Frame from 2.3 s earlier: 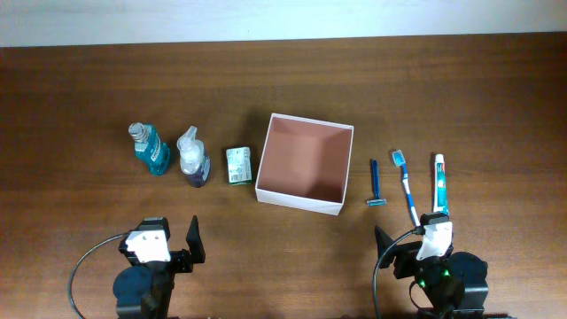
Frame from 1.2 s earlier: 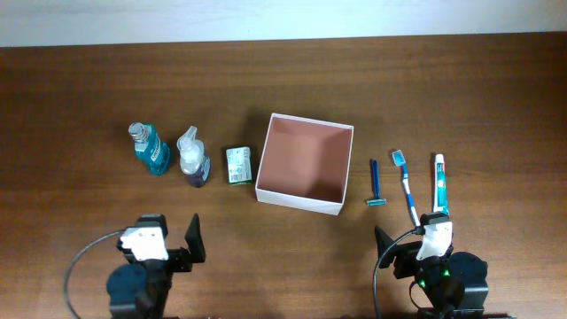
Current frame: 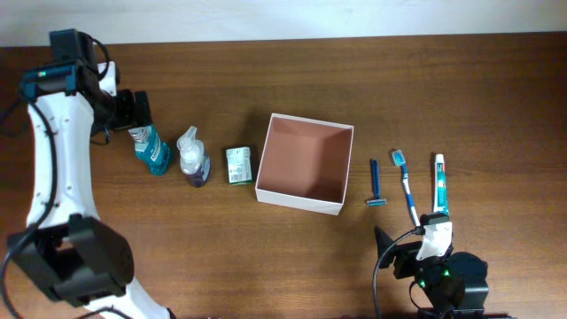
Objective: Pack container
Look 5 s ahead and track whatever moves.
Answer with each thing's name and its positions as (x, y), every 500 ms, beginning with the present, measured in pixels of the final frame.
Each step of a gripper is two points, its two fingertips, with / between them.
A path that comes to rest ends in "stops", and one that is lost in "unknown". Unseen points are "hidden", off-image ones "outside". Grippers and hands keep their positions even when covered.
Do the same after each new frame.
teal mouthwash bottle: (151, 150) (149, 150) (144, 149) (164, 130) (232, 107) (315, 136) (336, 146) (340, 144) stops
robot's left gripper: (105, 131)/(149, 121) (133, 140)/(154, 136) (138, 141)/(152, 139) (124, 118)/(140, 116) (230, 91)/(249, 97) (319, 116)/(332, 123) (330, 125)/(347, 135) (291, 97)/(328, 113) (164, 82)/(213, 87) (172, 141)/(212, 147) (183, 160)/(201, 162)

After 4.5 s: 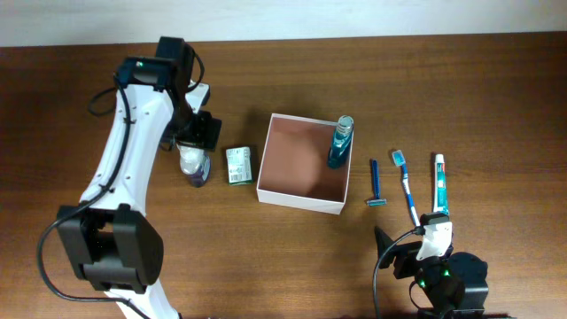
clear pump bottle with purple soap: (194, 159) (194, 159) (235, 153) (276, 147) (310, 144) (317, 153) stops
robot's left gripper: (172, 141)/(212, 147) (183, 160)/(201, 162) (178, 141)/(195, 144) (264, 108)/(284, 116) (305, 142)/(321, 149) (304, 141)/(331, 154) (255, 117)/(288, 131) (191, 116)/(232, 121) (223, 160)/(254, 158) (223, 170)/(251, 168) (228, 175)/(246, 173)

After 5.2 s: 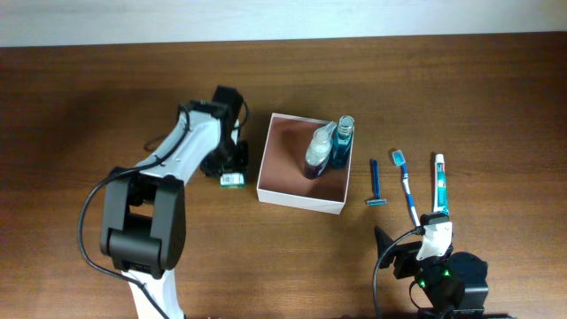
clear pump bottle with purple soap: (318, 152) (318, 152) (318, 152) (320, 157) (323, 161) stops
small green and white soap box: (233, 169) (254, 121) (290, 143) (288, 146) (287, 150) stops
robot's left gripper: (224, 175)/(243, 173) (248, 121)/(269, 122) (281, 141)/(300, 144) (273, 146)/(310, 154) (255, 110)/(299, 117) (158, 71)/(214, 69) (86, 76)/(154, 65) stops
robot's right gripper: (377, 228)/(417, 220) (377, 228)/(417, 220) (377, 228)/(417, 220) (377, 228)/(417, 220) (377, 228)/(417, 220) (377, 228)/(417, 220) (372, 216)/(406, 208) (390, 184)/(431, 184) (390, 152)/(421, 157) (364, 181)/(385, 183) (377, 191)/(378, 191)

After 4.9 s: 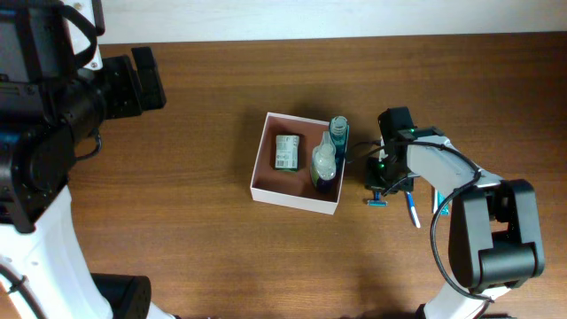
blue razor: (377, 184) (391, 156) hidden (288, 182) stops
blue and white toothbrush: (407, 187) (407, 187) (407, 187) (407, 187) (407, 187) (407, 187) (407, 183) (406, 164) (353, 166) (294, 176) (292, 184)
robot's right gripper: (376, 189)/(376, 189) (386, 158)/(386, 158) (304, 183)/(304, 182) (295, 184)/(303, 160) (373, 137)/(405, 130) (387, 160)/(414, 163) (397, 179)/(401, 179) (404, 161)/(404, 161) (321, 165)/(321, 165) (283, 169)/(287, 164) (308, 143)/(333, 127)

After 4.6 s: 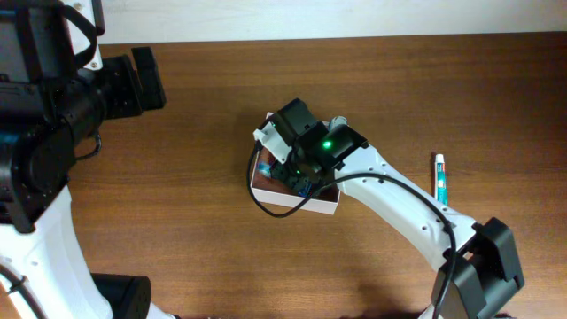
Colgate toothpaste tube: (440, 184) (440, 184) (440, 184) (439, 184) (425, 162) (380, 142) (310, 174) (297, 187) stops
robot's right gripper: (279, 173)/(290, 160) (343, 126)/(375, 113) (419, 159)/(452, 165) (432, 182)/(446, 186) (433, 172)/(433, 172) (341, 144)/(341, 144) (295, 173)/(297, 171) (293, 190)/(314, 155) (314, 165)/(355, 127) (466, 154)/(542, 149) (439, 212)/(498, 215)

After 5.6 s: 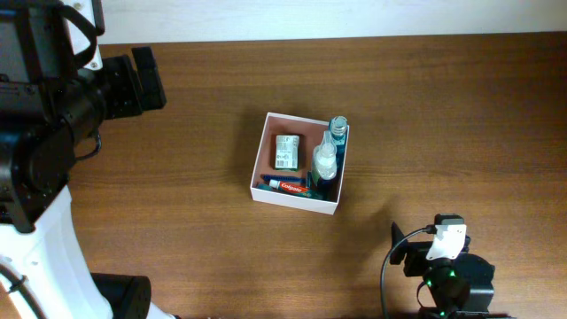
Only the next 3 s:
robot's left gripper: (86, 76)/(154, 66) (86, 76)/(154, 66) (89, 80)/(156, 70) (63, 95)/(134, 89) (135, 197)/(186, 196) (145, 210)/(193, 210) (145, 210)/(193, 210)

